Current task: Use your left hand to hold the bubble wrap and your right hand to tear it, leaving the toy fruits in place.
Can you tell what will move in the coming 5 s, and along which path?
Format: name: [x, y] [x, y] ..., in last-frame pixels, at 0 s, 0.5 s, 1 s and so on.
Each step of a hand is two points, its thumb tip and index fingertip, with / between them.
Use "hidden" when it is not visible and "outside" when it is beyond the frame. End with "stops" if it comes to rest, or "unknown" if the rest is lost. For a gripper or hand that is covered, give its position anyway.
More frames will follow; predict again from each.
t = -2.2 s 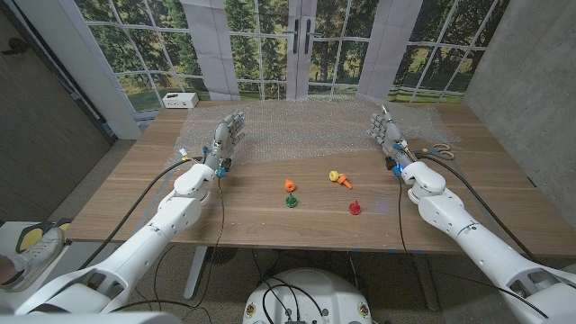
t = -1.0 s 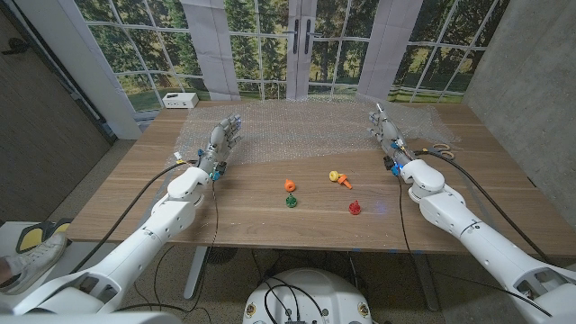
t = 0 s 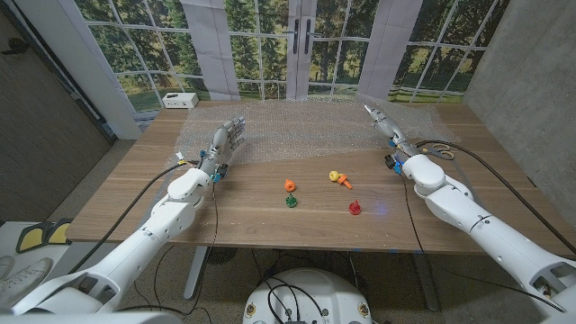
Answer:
right robot hand: [365, 106]/[371, 110] [361, 109]/[368, 106] [359, 110]/[367, 104] [358, 112]/[367, 103] [357, 114]/[368, 103] [358, 117]/[370, 103] [359, 120]/[373, 103] [361, 121]/[377, 103] [364, 122]/[381, 103] [368, 123]/[385, 104] [372, 124]/[389, 106]

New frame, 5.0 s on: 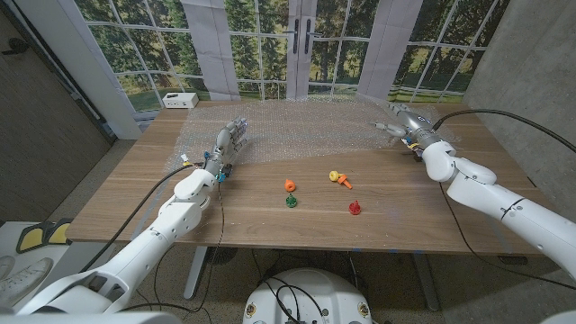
right robot hand: [372, 124]/[389, 106] [373, 125]/[389, 107] [374, 126]/[390, 107] [376, 126]/[391, 107] [379, 128]/[392, 109] [384, 131]/[394, 110] [389, 134]/[397, 112] [393, 136]/[400, 113] [397, 137]/[403, 115] [401, 139]/[405, 117] [406, 141]/[407, 118]

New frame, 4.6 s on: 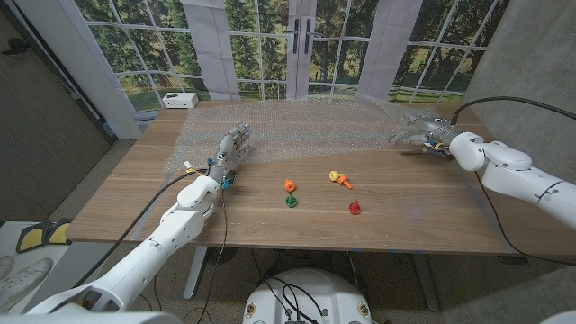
right robot hand: [402, 140]/[405, 117] [407, 141]/[408, 119] [410, 142]/[409, 120] [412, 144]/[411, 122] [416, 146]/[413, 124] [418, 148]/[415, 126] [419, 149]/[415, 128] [421, 150]/[416, 130] stops

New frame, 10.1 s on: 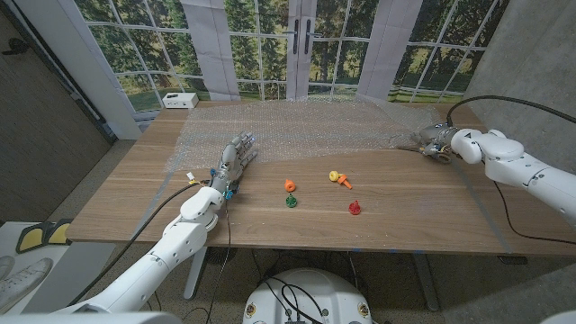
grey and orange scissors: [428, 153] [427, 155] [428, 142] [428, 133] [425, 127] [420, 124] [411, 119] [405, 113] [400, 111] [395, 107] [390, 104]
right robot hand: [420, 150]/[412, 138] [419, 155]/[411, 137] [422, 142]/[417, 121] [425, 133]/[421, 110] [422, 126]/[421, 106] [417, 120]/[420, 107] [411, 113]/[415, 104] [406, 109]/[410, 99] [402, 104]/[407, 87] [396, 102]/[401, 84] [391, 99]/[397, 81]

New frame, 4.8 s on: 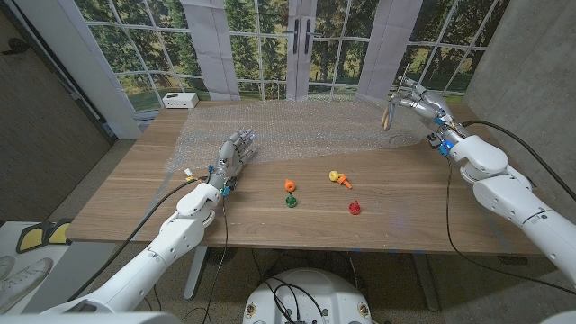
grey and orange scissors: [392, 105] [387, 103] [383, 100] [376, 98] [369, 98] [361, 99] [355, 100] [351, 100] [348, 99] [344, 98] [340, 100]
left robot hand: [242, 130]/[250, 131] [244, 129]/[252, 130] [246, 128]/[254, 129] [246, 128]/[254, 129] [246, 129]/[255, 130] [246, 130]/[255, 131] [247, 129]/[256, 130] [248, 127]/[257, 128] [251, 124]/[260, 124] [254, 121]/[263, 120] [257, 122]/[264, 118]
right robot hand: [392, 100]/[398, 82] [388, 97]/[395, 79] [383, 95]/[392, 76] [378, 93]/[386, 72] [370, 93]/[378, 70] [361, 94]/[367, 71] [355, 95]/[360, 71] [352, 95]/[356, 71] [349, 93]/[356, 71] [345, 92]/[355, 72] [340, 94]/[346, 72]

